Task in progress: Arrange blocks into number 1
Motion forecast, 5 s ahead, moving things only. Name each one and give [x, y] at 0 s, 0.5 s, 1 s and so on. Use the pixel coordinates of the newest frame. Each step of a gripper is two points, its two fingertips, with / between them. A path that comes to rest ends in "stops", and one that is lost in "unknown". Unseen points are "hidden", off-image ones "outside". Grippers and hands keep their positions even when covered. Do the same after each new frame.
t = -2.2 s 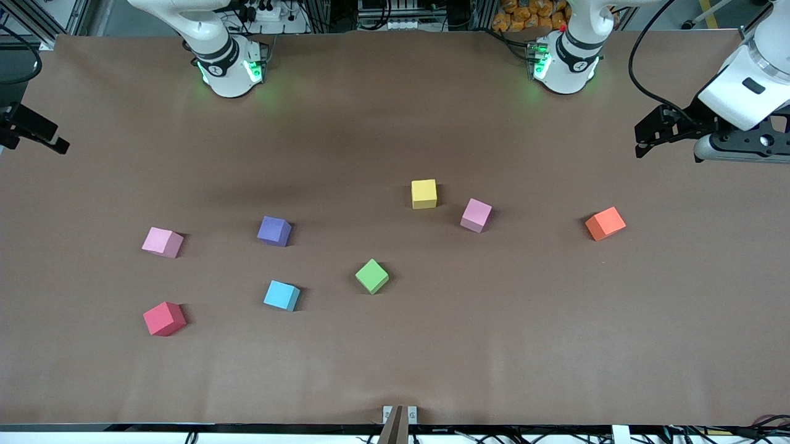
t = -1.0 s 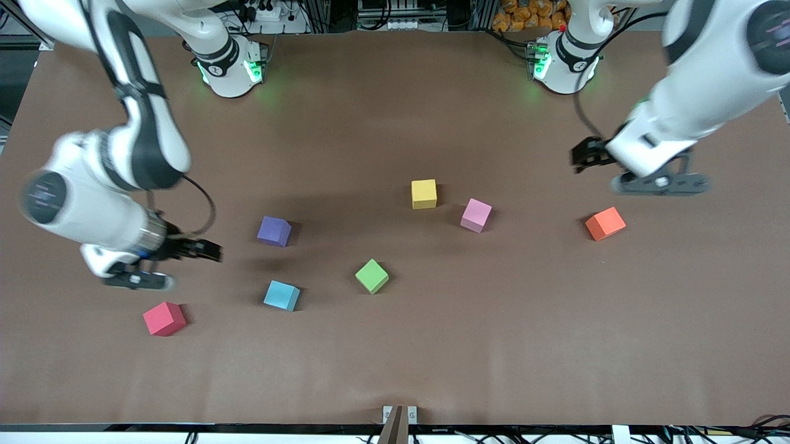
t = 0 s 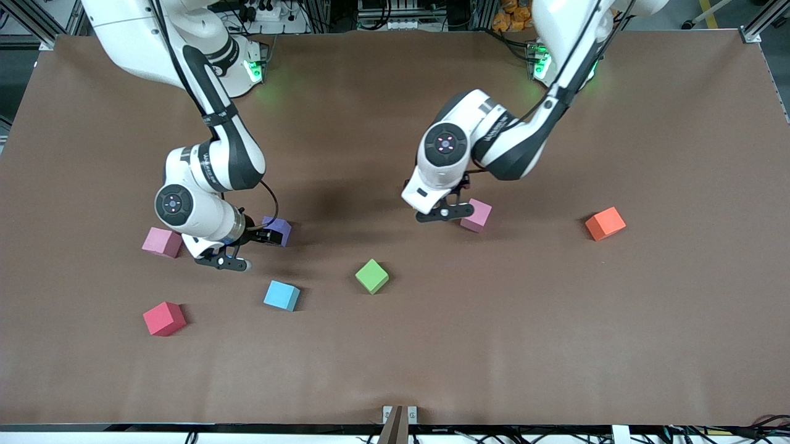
yellow cube: hidden hidden hidden hidden [423, 194] hidden [388, 176] [379, 169] [369, 162] stops
robot's left gripper: [416, 194]/[450, 189] [408, 187]/[440, 182] [409, 190]/[440, 185] [409, 191]/[440, 187] [413, 194]/[434, 192] [397, 187]/[418, 185] [372, 165]/[393, 165] [361, 157]/[381, 157] stops
robot's right gripper: [246, 236]/[277, 241] [252, 235]/[279, 239] [257, 235]/[279, 238] [257, 235]/[279, 238] [256, 235]/[279, 238] [252, 235]/[282, 239] [255, 234]/[284, 238] [262, 234]/[281, 236] [261, 235]/[279, 238] [260, 233]/[278, 235] [259, 228]/[278, 230]

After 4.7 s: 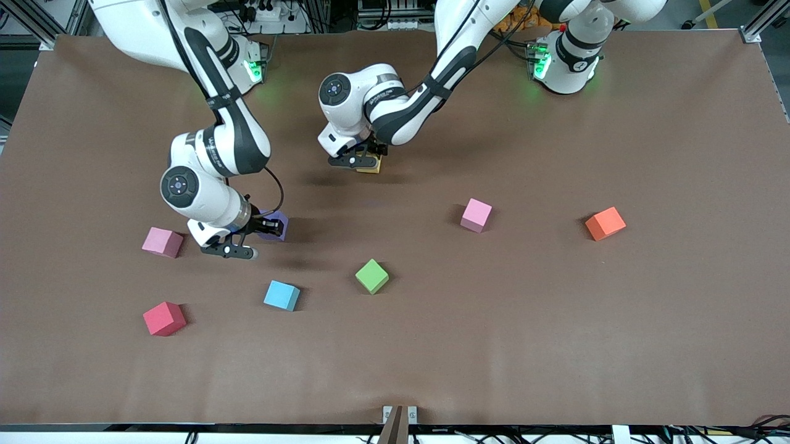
purple cube: [273, 226] [273, 223] [274, 223] [276, 222] [306, 209] [346, 192] hidden [369, 175] stops
robot's left gripper: [357, 155]/[377, 156] [355, 155]/[379, 156] [348, 156]/[377, 157] [347, 172]/[380, 170] [399, 203]/[433, 196] [440, 205]/[475, 205] [452, 214]/[486, 220] [458, 206]/[488, 219] stops
robot's right gripper: [260, 230]/[278, 232] [259, 228]/[278, 230] [261, 227]/[280, 229] [263, 227]/[282, 228] [295, 217]/[314, 219] [337, 193]/[356, 195] [354, 182]/[372, 183] [355, 179]/[381, 180] [308, 217]/[339, 220] [268, 269]/[301, 275] [257, 286]/[290, 292]

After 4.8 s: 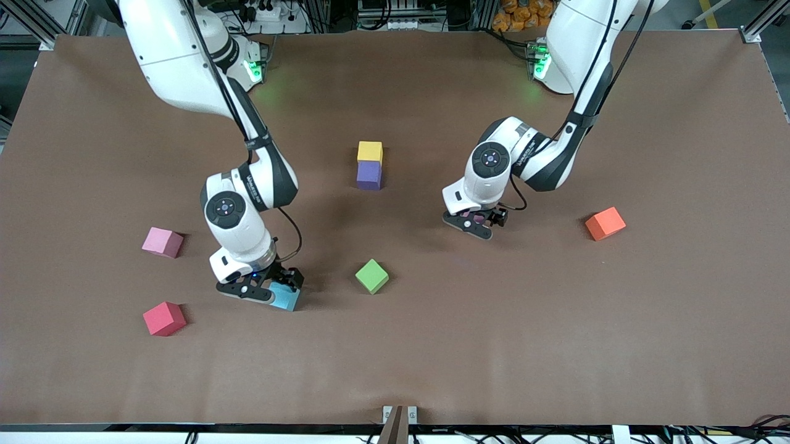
pink cube: [476, 215] [469, 207] [462, 200] [437, 169] [400, 124] [386, 113] hidden hidden hidden hidden hidden
light blue cube: [281, 295] [281, 295] [281, 295] [278, 289] [276, 275] [290, 259] [287, 260] [295, 256] [312, 248] stops
robot's left gripper: [460, 210]/[490, 223] [465, 213]/[483, 221] [454, 209]/[473, 214] [422, 164]/[443, 165] [388, 118]/[408, 117] [371, 110]/[390, 110] [364, 115]/[382, 115] [363, 121]/[382, 121] [364, 128]/[383, 128] [362, 130]/[381, 130] [362, 135]/[380, 135]
robot's right gripper: [262, 283]/[294, 289] [258, 289]/[290, 295] [263, 291]/[295, 297] [267, 298]/[291, 302] [257, 274]/[279, 278] [282, 258]/[302, 261] [273, 261]/[295, 264] [282, 257]/[303, 261] [304, 246]/[324, 250] stops

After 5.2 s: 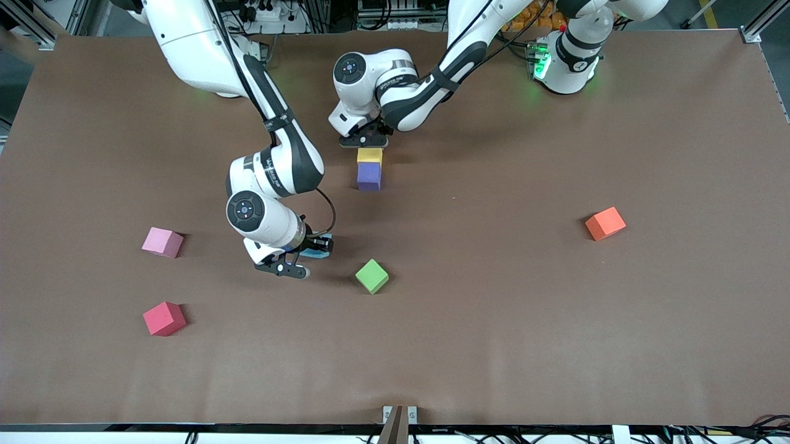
light blue cube: [316, 245] [309, 247] [304, 247] [305, 244] [324, 235] [350, 222] [358, 215] [366, 207] [369, 202] stops
robot's left gripper: [362, 136]/[381, 136] [360, 139]/[386, 139] [352, 136]/[381, 136] [357, 140]/[389, 138] [411, 199]/[445, 191] [484, 236]/[518, 224] [539, 245]/[571, 228] [593, 241]/[618, 220] [597, 229]/[621, 209] [600, 231]/[625, 213] [596, 233]/[621, 216]
robot's right gripper: [306, 244]/[326, 248] [303, 246]/[323, 249] [292, 247]/[312, 249] [293, 245]/[313, 247] [312, 237]/[332, 240] [345, 220]/[364, 222] [352, 213]/[371, 215] [360, 205]/[379, 207] [359, 204]/[380, 206] [355, 202]/[385, 205] [337, 240]/[366, 250]

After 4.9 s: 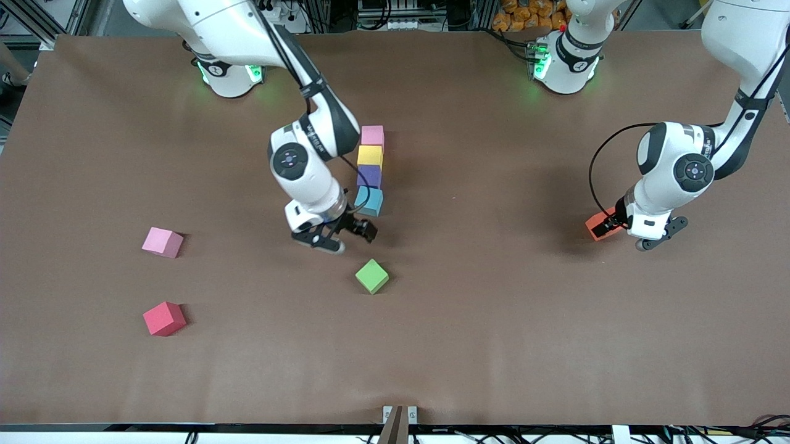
orange cube: [605, 223] [604, 224] [601, 225] [596, 226] [549, 215] [484, 179] [428, 137] [398, 104] [380, 103] [377, 108] [374, 112]
robot's left gripper: [598, 233]/[623, 216] [592, 232]/[618, 216] [590, 231]/[613, 217] [587, 229]/[605, 220] [539, 218]/[560, 210] [463, 176]/[484, 170] [413, 135]/[434, 131] [385, 95]/[405, 93] [367, 103]/[386, 101] [362, 110]/[381, 108] [363, 112]/[382, 112]
robot's right gripper: [341, 230]/[371, 238] [329, 256]/[358, 267] [289, 275]/[321, 284] [206, 260]/[246, 258] [127, 228]/[172, 229] [56, 211]/[102, 216] [59, 205]/[105, 210] [62, 204]/[109, 208] [74, 217]/[120, 219] [78, 219]/[123, 221] [82, 223]/[127, 225]

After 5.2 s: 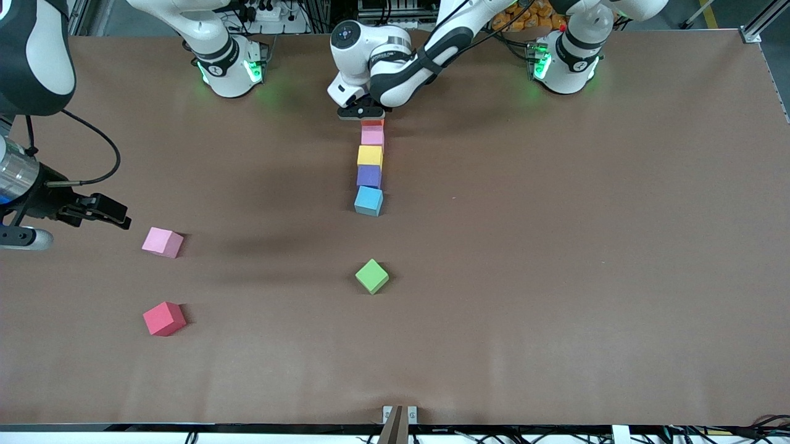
robot's left gripper: [363, 114]/[382, 114] [366, 114]/[384, 114] [366, 114]/[385, 115] [367, 119]/[386, 119] [366, 119]/[385, 119] [363, 119]/[382, 120] [363, 121]/[383, 121] [359, 122]/[388, 122] [354, 122]/[384, 122] [353, 121]/[384, 120] [399, 196]/[433, 184]
robot's right gripper: [83, 223]/[127, 225] [83, 223]/[127, 225] [83, 223]/[128, 225] [83, 211]/[127, 216] [77, 207]/[121, 213] stops

